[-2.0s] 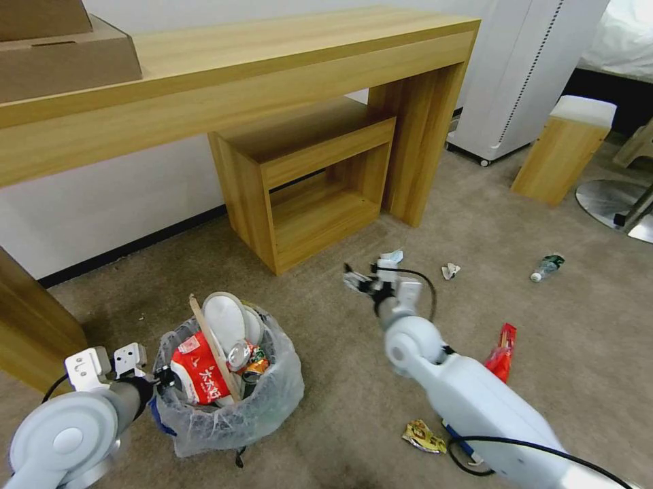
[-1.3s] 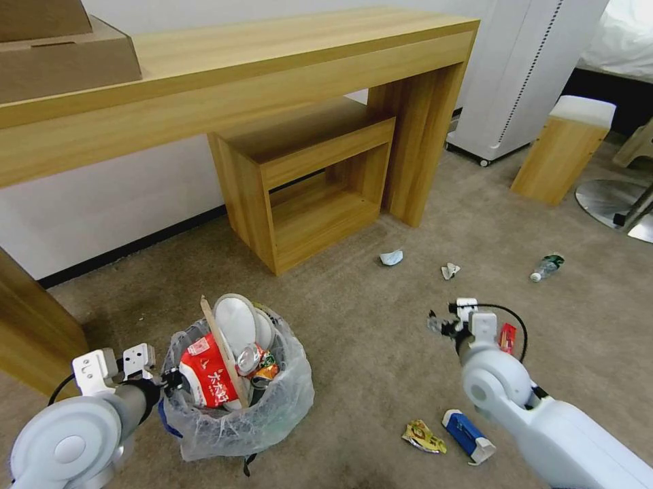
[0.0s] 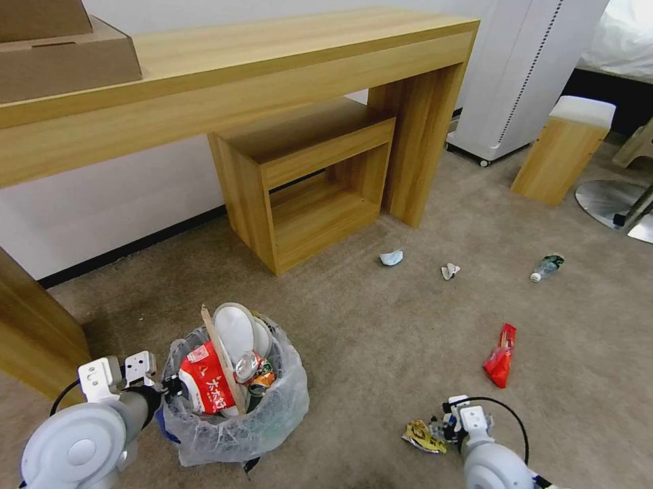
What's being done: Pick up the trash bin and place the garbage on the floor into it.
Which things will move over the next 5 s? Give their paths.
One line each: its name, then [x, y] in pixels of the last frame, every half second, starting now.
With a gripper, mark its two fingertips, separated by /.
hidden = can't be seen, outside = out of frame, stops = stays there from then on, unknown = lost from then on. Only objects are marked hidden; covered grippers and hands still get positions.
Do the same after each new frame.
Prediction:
trash bin with plastic liner: [234, 388] [231, 391] [232, 393] [233, 396] [233, 400] [233, 404] [234, 407] [233, 407] [234, 403] [233, 400] [229, 396]
yellow snack wrapper: [423, 437] [423, 437] [422, 436] [418, 431] [412, 426] [406, 421] [403, 418] [402, 418] [403, 420] [402, 419] [388, 375]
robot's left gripper: [180, 379]/[181, 379] [176, 381]/[176, 381] [179, 383]/[179, 383] [180, 385]/[180, 385] [182, 388]/[182, 388] [180, 396]/[180, 396] [181, 396]/[181, 396] [181, 395]/[181, 395] [183, 393]/[183, 393] [184, 391]/[184, 390] [178, 387]/[179, 387]
robot's right gripper: [474, 412]/[433, 418] [470, 420]/[429, 424] [454, 419]/[415, 423] [445, 415]/[407, 419] [443, 409]/[405, 413] [437, 404]/[399, 407] [435, 402]/[398, 406] [431, 404]/[395, 410] [419, 403]/[393, 407] [405, 404]/[399, 406] [398, 396]/[398, 396]

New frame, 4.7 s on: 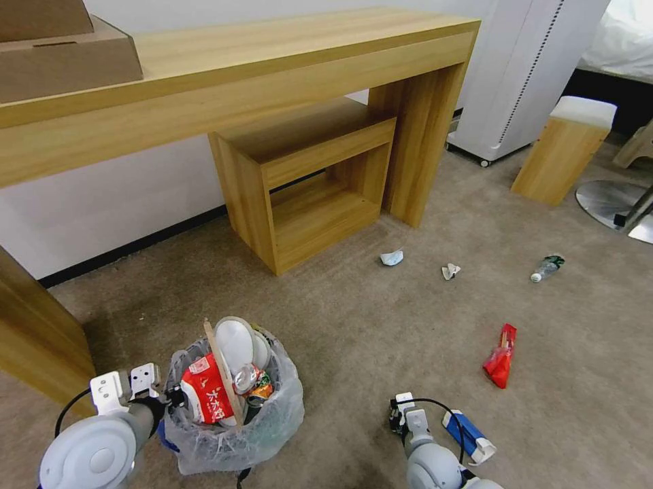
trash bin with plastic liner: [232, 398] [228, 395] [232, 390] [236, 387] [234, 387] [231, 387] [232, 387] [243, 389] [250, 391] [253, 394] [253, 396]
yellow snack wrapper: [402, 419] [381, 353] [326, 305] [250, 298] [208, 324] [207, 360] [218, 402] [226, 405] [233, 408] [236, 410] [236, 412]
robot's left gripper: [183, 390]/[183, 390] [176, 385]/[176, 385] [182, 379]/[182, 379] [183, 376]/[183, 376] [180, 377]/[181, 377] [178, 379]/[179, 378] [178, 378]/[178, 378] [189, 377]/[189, 377] [195, 380]/[195, 380] [198, 382]/[198, 382] [200, 384]/[200, 384]
robot's right gripper: [401, 404]/[400, 404] [390, 372]/[390, 372] [325, 293]/[325, 294] [246, 276]/[245, 276] [202, 331]/[202, 331] [203, 336]/[195, 344] [246, 281]/[216, 297] [403, 295]/[366, 298] [491, 321]/[447, 325] [531, 350]/[483, 356] [535, 365]/[486, 374]

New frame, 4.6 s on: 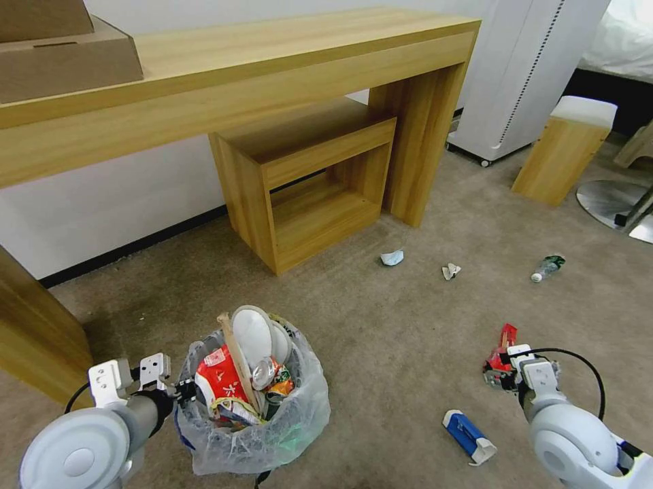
trash bin with plastic liner: [253, 394] [253, 397] [251, 401] [249, 403] stops
yellow snack wrapper: [236, 411] [236, 413] [233, 417] [232, 420] stops
crushed blue paper cup: [469, 437] [469, 437] [469, 437] [469, 437] [469, 437] [469, 437] [469, 437] [469, 437] [469, 437] [460, 417] [440, 370]
robot's left gripper: [198, 382]/[198, 382] [199, 384]/[200, 384] [197, 387]/[197, 387] [195, 392]/[195, 392] stops
robot's right gripper: [536, 356]/[488, 363] [526, 374]/[478, 382] [509, 403]/[465, 414] [514, 412]/[471, 423] [499, 426]/[457, 436] [507, 427]/[465, 436] [504, 424]/[464, 436] [511, 427]/[471, 439] [502, 433]/[464, 444] [487, 433]/[470, 438] [477, 429]/[477, 429]

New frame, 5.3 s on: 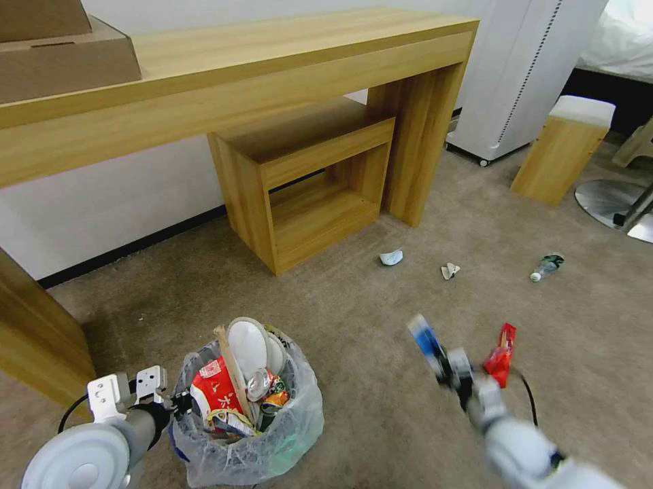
trash bin with plastic liner: [247, 405] [256, 402] [254, 399] stops
yellow snack wrapper: [231, 423] [239, 419] [237, 414] stops
crushed blue paper cup: [428, 342] [321, 310] [272, 322] [253, 346] [235, 368] [223, 372] [223, 368] [225, 367] stops
robot's left gripper: [192, 393]/[193, 393] [201, 391]/[201, 391] [200, 389]/[200, 389] [197, 387]/[198, 387] [195, 388]/[196, 388] [193, 387]/[193, 387] [192, 385]/[192, 385] [195, 380]/[195, 380] stops
robot's right gripper: [426, 335]/[426, 335] [327, 313]/[327, 313] [271, 317]/[271, 318] [264, 355]/[264, 355] [271, 346]/[260, 367] [287, 322]/[264, 365] [321, 266]/[293, 300] [406, 247]/[373, 265] [421, 255]/[386, 272] [426, 261]/[389, 276] [427, 265]/[390, 280]

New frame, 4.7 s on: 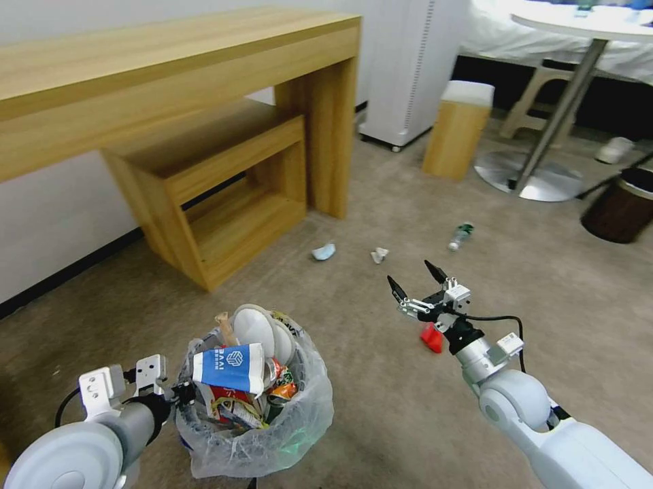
trash bin with plastic liner: [254, 394] [254, 395] [254, 392] [253, 390] [253, 391] [252, 392] [249, 390] [236, 382] [224, 377] stops
yellow snack wrapper: [237, 412] [237, 413] [237, 410] [238, 408] [238, 408] [238, 408] [234, 407] [223, 398] [212, 393] stops
crushed blue paper cup: [229, 369] [229, 370] [228, 366] [228, 364] [228, 363] [228, 363] [224, 360] [211, 350] [198, 344] stops
robot's left gripper: [198, 380]/[198, 380] [198, 382]/[198, 382] [198, 376]/[199, 376] [198, 377]/[198, 377] [198, 379]/[198, 379] [197, 380]/[197, 380] [193, 378]/[193, 378] [180, 372]/[180, 372] [157, 367]/[157, 366] [167, 370]/[167, 370] [169, 368]/[169, 368]
robot's right gripper: [426, 263]/[389, 279] [427, 265]/[390, 279] [443, 279]/[405, 289] [428, 289]/[389, 302] [420, 289]/[382, 303] [417, 287]/[379, 303] [423, 280]/[384, 294] [426, 276]/[387, 288] [433, 265]/[393, 276] [429, 269]/[389, 281] [421, 273]/[382, 285]

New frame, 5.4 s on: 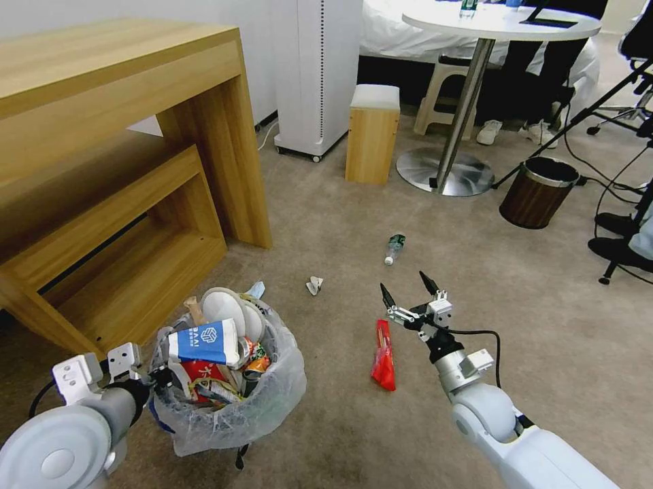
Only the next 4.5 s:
robot's right gripper: [421, 274]/[382, 286] [419, 275]/[380, 287] [418, 272]/[379, 284] [419, 280]/[380, 292] [417, 276]/[378, 289] [432, 272]/[392, 284] [434, 267]/[392, 278] [430, 268]/[389, 279] [425, 269]/[384, 281] [423, 269]/[383, 281]

